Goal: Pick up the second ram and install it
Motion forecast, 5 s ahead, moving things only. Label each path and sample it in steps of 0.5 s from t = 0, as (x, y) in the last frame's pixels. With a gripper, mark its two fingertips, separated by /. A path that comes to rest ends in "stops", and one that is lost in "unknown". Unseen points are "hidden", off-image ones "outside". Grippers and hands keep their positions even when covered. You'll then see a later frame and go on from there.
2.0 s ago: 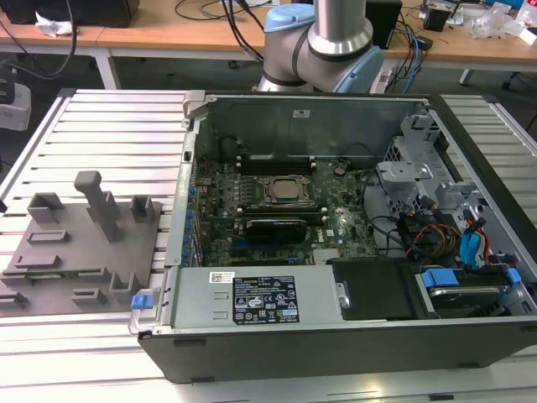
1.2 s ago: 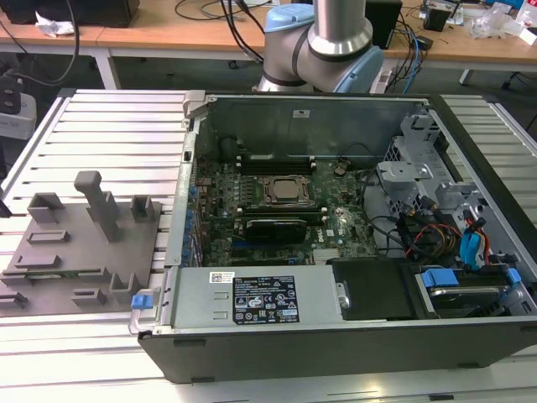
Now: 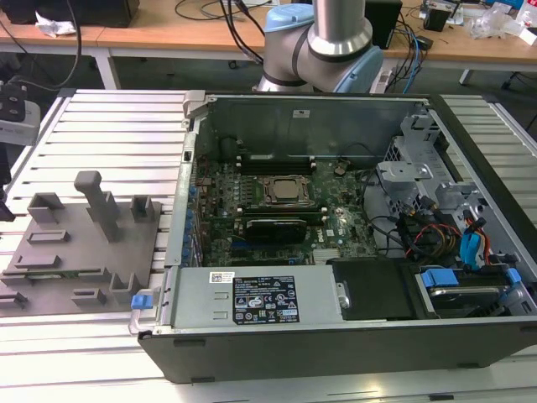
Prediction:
gripper: outside (1, 258)/outside (3, 260)/outside (6, 262)/outside (8, 263)/outside (10, 265)/outside (11, 266)/(0, 286) (14, 268)/(3, 288) (17, 271)/(7, 290) (26, 272)/(16, 291) (29, 273)/(19, 292)

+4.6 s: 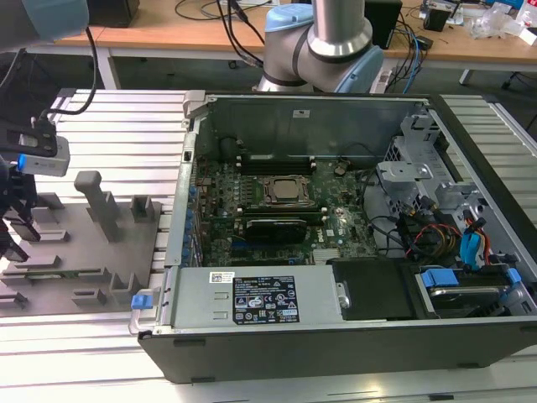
gripper: (27, 272)/(17, 291) (29, 273)/(19, 293) (30, 274)/(20, 294) (31, 275)/(22, 294) (32, 276)/(23, 295) (36, 279)/(27, 298) (42, 284)/(33, 302) (48, 290)/(41, 308) (51, 292)/(44, 310) stops

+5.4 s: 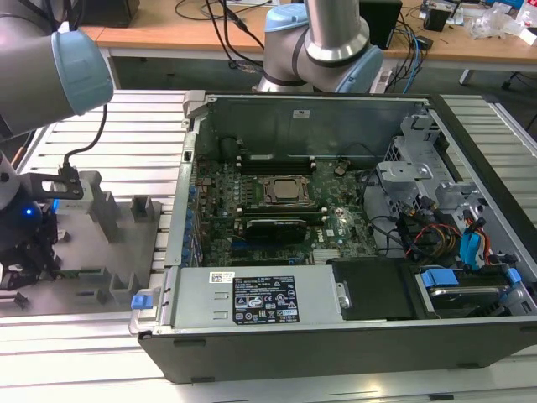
green RAM stick: (52, 274) (52, 275) (52, 275) (50, 273) (49, 272) (48, 270) (46, 268) (44, 266) (42, 263) (40, 260) (38, 257)
gripper: (50, 300)/(48, 305) (49, 301)/(49, 304) (50, 302)/(49, 304) (50, 302)/(49, 304) (46, 299)/(46, 301) (44, 297)/(43, 299) (41, 295)/(40, 297) (39, 293)/(38, 295) (36, 290)/(35, 293) (33, 287)/(32, 290) (30, 285)/(29, 288)

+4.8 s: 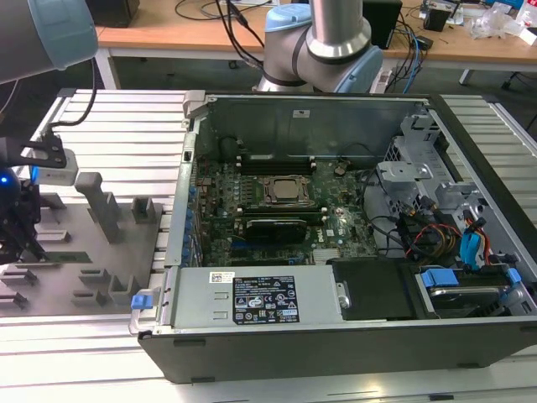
green RAM stick: (39, 258) (36, 255) (34, 251) (32, 248) (30, 245) (28, 242) (25, 238) (21, 232) (17, 226) (14, 220) (11, 210)
gripper: (31, 286)/(30, 288) (28, 284)/(27, 286) (25, 281)/(24, 284) (22, 279)/(21, 281) (20, 277)/(19, 279) (16, 273)/(15, 276) (10, 268)/(8, 270) (7, 265)/(5, 268) (2, 262)/(1, 264) outside outside

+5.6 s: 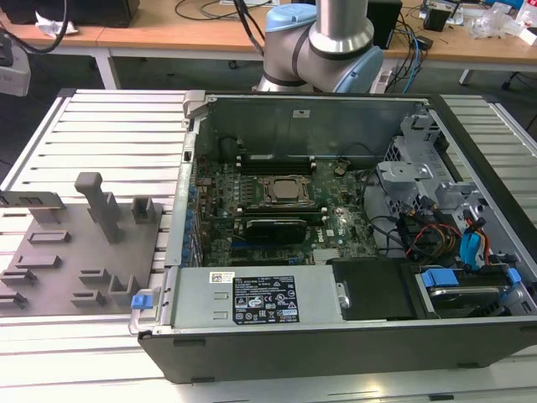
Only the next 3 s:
green RAM stick: (8, 199) (4, 189) (1, 179) (0, 175) (1, 174) (6, 174) (27, 174)
gripper: outside outside outside outside outside outside (5, 210)/(4, 213)

